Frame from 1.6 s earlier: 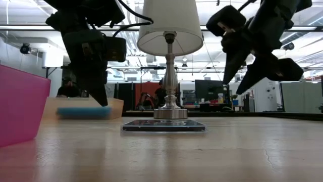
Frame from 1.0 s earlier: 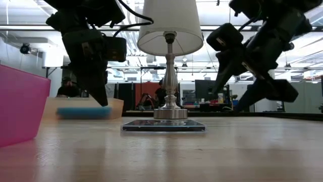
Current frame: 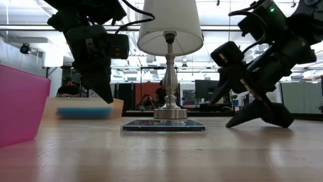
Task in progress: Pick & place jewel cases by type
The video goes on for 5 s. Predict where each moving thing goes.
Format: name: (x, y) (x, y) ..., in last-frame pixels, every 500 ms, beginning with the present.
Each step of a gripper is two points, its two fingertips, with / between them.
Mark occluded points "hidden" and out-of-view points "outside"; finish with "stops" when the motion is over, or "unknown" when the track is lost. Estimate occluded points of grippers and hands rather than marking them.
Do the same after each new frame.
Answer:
clear CD jewel case with black insert: (164, 125) (169, 126) (175, 126) (191, 126) (190, 126) (190, 126) (190, 125) (191, 125) (193, 125) (196, 125) (199, 125)
robot's left gripper: (111, 103)/(111, 103) (110, 117)/(110, 117) (130, 135)/(130, 135) (150, 142)/(150, 142) (133, 141)/(133, 141) (138, 141)/(138, 141) (146, 142)/(146, 142) (143, 138)/(143, 138) (143, 136)/(143, 136) (146, 135)/(146, 135) (157, 139)/(157, 139)
robot's right gripper: (212, 110)/(229, 129) (209, 112)/(226, 130) (209, 111)/(225, 129) (209, 111)/(225, 129) (209, 112)/(225, 130) (207, 113)/(223, 130) (207, 113)/(222, 130) (219, 112)/(234, 126) (221, 108)/(234, 121) (214, 114)/(226, 127) (208, 116)/(220, 130)

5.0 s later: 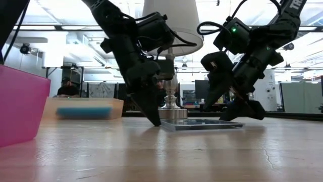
clear CD jewel case with black insert: (199, 125) (200, 123) (200, 121) (201, 120) (202, 117) (205, 104) (208, 90) (199, 92) (203, 92) (232, 105) (259, 125)
robot's left gripper: (157, 139)/(157, 139) (157, 141)/(157, 141) (157, 141)/(157, 141) (157, 141)/(157, 141) (158, 141)/(158, 141) (158, 141)/(158, 141) (182, 129)/(182, 129) (181, 128)/(181, 128) (186, 121)/(186, 121) (184, 118)/(184, 118) (190, 110)/(190, 110)
robot's right gripper: (208, 116)/(220, 130) (208, 105)/(221, 121) (208, 101)/(220, 117) (208, 93)/(219, 109) (208, 92)/(219, 109) (208, 88)/(219, 105) (192, 58)/(200, 78) (194, 62)/(203, 81) (194, 62)/(203, 81) (199, 66)/(209, 84) (208, 64)/(218, 81)

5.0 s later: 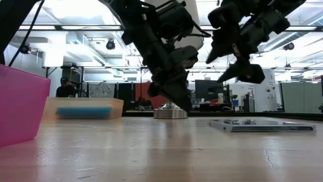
robot's left gripper: (190, 110)/(190, 110) (195, 109)/(195, 109) (199, 109)/(199, 109) (199, 118)/(199, 118) (196, 120)/(196, 120) (194, 133)/(194, 133) (195, 132)/(195, 132) (211, 136)/(211, 136) (215, 136)/(215, 136) (211, 139)/(211, 139) (209, 140)/(209, 140)
robot's right gripper: (208, 64)/(218, 81) (236, 73)/(246, 87) (262, 87)/(271, 97) (280, 100)/(290, 106) (277, 105)/(288, 115) (279, 111)/(292, 124) (279, 114)/(292, 126) (275, 116)/(288, 129) (270, 116)/(283, 129) (267, 111)/(279, 125) (266, 108)/(278, 122)

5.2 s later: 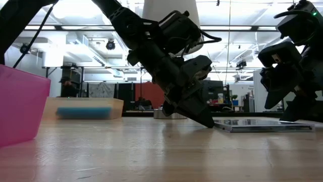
clear CD jewel case with black insert: (259, 125) (260, 125) (258, 124) (253, 120) (251, 119) (251, 118) (254, 118) (256, 118) (255, 115) (251, 108) (245, 100)
robot's left gripper: (208, 141)/(208, 141) (209, 141)/(209, 141) (208, 140)/(208, 140) (202, 145)/(202, 145) (201, 145)/(201, 145) (201, 145)/(201, 145) (206, 141)/(206, 141) stops
robot's right gripper: (265, 106)/(277, 121) (267, 109)/(278, 123) (264, 103)/(275, 118) (258, 95)/(268, 110) (255, 91)/(266, 106) (255, 89)/(265, 104) (258, 92)/(268, 106) (258, 93)/(269, 106) (257, 88)/(267, 101) (253, 79)/(263, 92) (245, 65)/(254, 80)

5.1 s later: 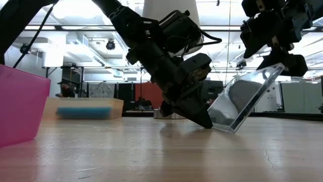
clear CD jewel case with black insert: (244, 99) (250, 92) (253, 93) (256, 92) (242, 54) (186, 24) (79, 9) hidden hidden hidden hidden
robot's left gripper: (208, 140)/(208, 140) (219, 131)/(219, 131) (218, 132)/(218, 132) (205, 124)/(205, 124) (163, 77)/(163, 77) (121, 59)/(121, 59) (112, 58)/(112, 58) (107, 60)/(107, 60) (117, 23)/(117, 23) (124, 7)/(124, 7) (125, 10)/(125, 10)
robot's right gripper: (244, 65)/(253, 80) (244, 68)/(253, 83) (245, 73)/(252, 82) (256, 78)/(256, 78) (247, 48)/(247, 48) (202, 16)/(202, 17) outside outside outside outside outside

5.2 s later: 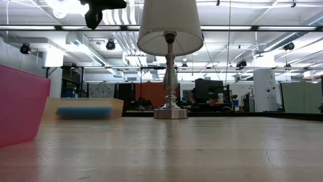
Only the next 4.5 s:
robot's left gripper: (127, 7)/(127, 7) (128, 9)/(128, 9) outside outside outside outside outside outside outside outside

